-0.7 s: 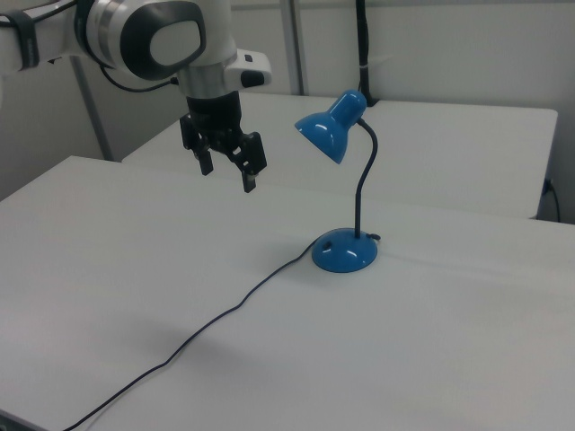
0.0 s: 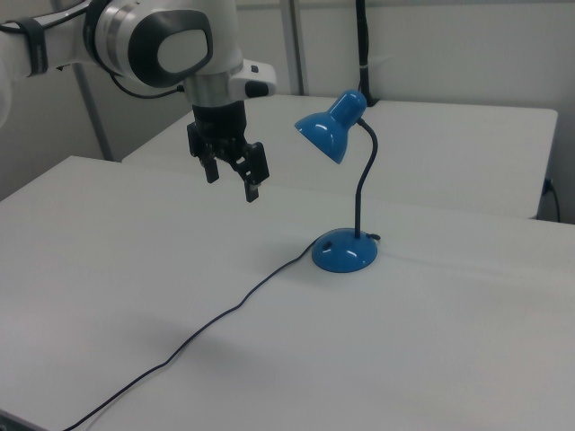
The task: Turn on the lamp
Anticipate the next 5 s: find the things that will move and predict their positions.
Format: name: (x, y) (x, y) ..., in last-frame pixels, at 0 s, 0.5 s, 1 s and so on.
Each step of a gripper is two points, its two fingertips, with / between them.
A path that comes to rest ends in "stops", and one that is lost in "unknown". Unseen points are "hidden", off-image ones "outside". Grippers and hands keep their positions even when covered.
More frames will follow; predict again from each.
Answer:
gripper: (252, 198)/(216, 181) (253, 199)/(217, 183) (238, 199)/(223, 192) (228, 185)/(228, 185) (251, 177)/(251, 176) (269, 215)/(269, 215) (294, 236)/(294, 236) (314, 233)/(314, 233) (324, 232)/(324, 232) (329, 238)/(328, 238) (331, 240)/(331, 240)

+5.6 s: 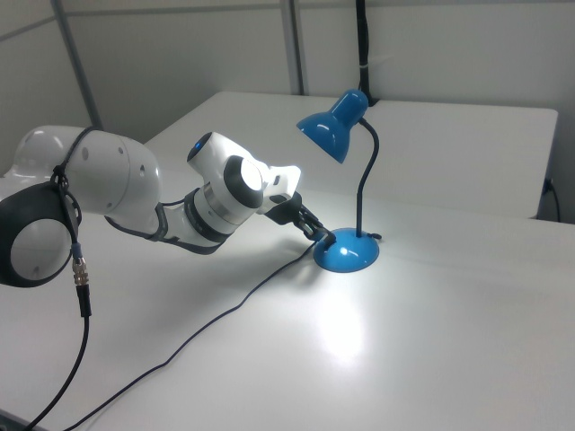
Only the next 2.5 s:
gripper: (334, 240)/(334, 240) (335, 231)/(335, 231) (292, 217)/(292, 217) (267, 220)/(264, 210) (223, 211)/(207, 199) (255, 203)/(216, 190)

